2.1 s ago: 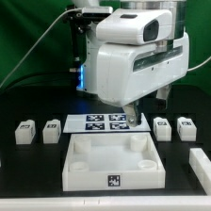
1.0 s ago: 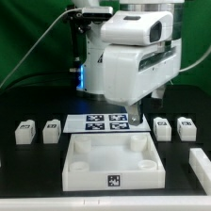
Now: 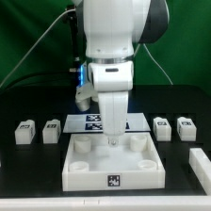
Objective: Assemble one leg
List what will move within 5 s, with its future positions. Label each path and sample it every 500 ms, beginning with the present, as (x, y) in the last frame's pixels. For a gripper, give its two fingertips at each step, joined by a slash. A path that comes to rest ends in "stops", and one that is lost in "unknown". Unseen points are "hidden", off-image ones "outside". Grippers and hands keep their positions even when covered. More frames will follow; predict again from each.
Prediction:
white square tabletop: (113, 161) (113, 161) (113, 162) (113, 163) (123, 166) (140, 171) (153, 175) stops
gripper: (114, 141)/(111, 127) (111, 148)/(110, 136) (111, 143)/(110, 141) (111, 142)/(110, 141) (118, 148)/(117, 146) (135, 154)/(135, 153) (146, 154)/(146, 153) (146, 157)/(144, 151) (147, 162)/(143, 147) (146, 161)/(143, 146) (157, 138)/(166, 126)

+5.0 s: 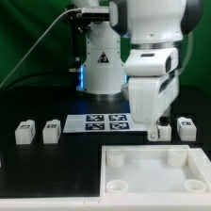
white table leg with tags: (187, 129) (187, 129) (187, 129) (187, 129) (187, 129) (187, 129) (187, 129) (190, 127) (191, 117) (192, 108) (193, 101)
gripper: (157, 138)/(166, 126) (171, 132)/(196, 123) (187, 127)/outside (183, 124)/outside (182, 121)/outside (182, 127)/outside (179, 131)/(208, 130) (187, 131)/(200, 130) (187, 131)/(200, 130) (189, 114)/(203, 113) (189, 96)/(205, 93)

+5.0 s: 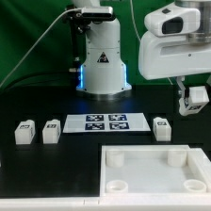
white table leg with tags: (193, 101) (181, 99) (168, 112) (186, 132) (197, 148) (198, 158) (198, 163) (200, 164) (201, 165) stops
gripper: (189, 96)/(205, 93) (172, 82)/(191, 81) (159, 94)/(177, 94) (182, 109)/(202, 107) (187, 131)/(206, 129) (188, 140)/(207, 137) (190, 145)/(208, 142) (189, 150)/(208, 148) (179, 152)/outside (176, 156)/outside (179, 156)/outside

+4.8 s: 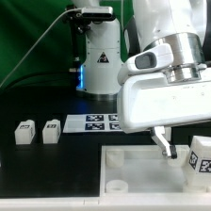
white table leg with tags: (201, 165) (201, 165) (201, 165) (201, 165) (200, 165) (196, 164) (195, 164) (195, 165) (197, 165) stops
gripper: (176, 157)/outside (186, 150)/outside (174, 154)/outside (180, 156)/outside (177, 162)/outside (186, 159)/(206, 155) (186, 159)/(208, 158) (187, 157)/(204, 162) (193, 155)/(201, 164) (185, 147)/outside (182, 149)/outside

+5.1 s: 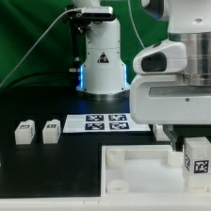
gripper: (183, 150)/outside (186, 158)/outside (192, 157)/outside (181, 155)/(202, 157) (185, 151)/(197, 158) (194, 150)/(201, 157) (182, 150)/outside (174, 156)/outside (182, 156)/outside (183, 154)/(201, 158) (191, 151)/(197, 160)

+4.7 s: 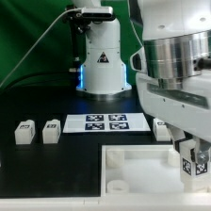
gripper: (186, 152)/(197, 159) (191, 151)/(198, 161) (188, 145)/outside (174, 154)/outside (171, 160)/outside (184, 157)/(206, 157) (190, 153)/(203, 161) (198, 153)/(201, 163) (192, 150)/outside (183, 153)/outside (169, 159)/outside

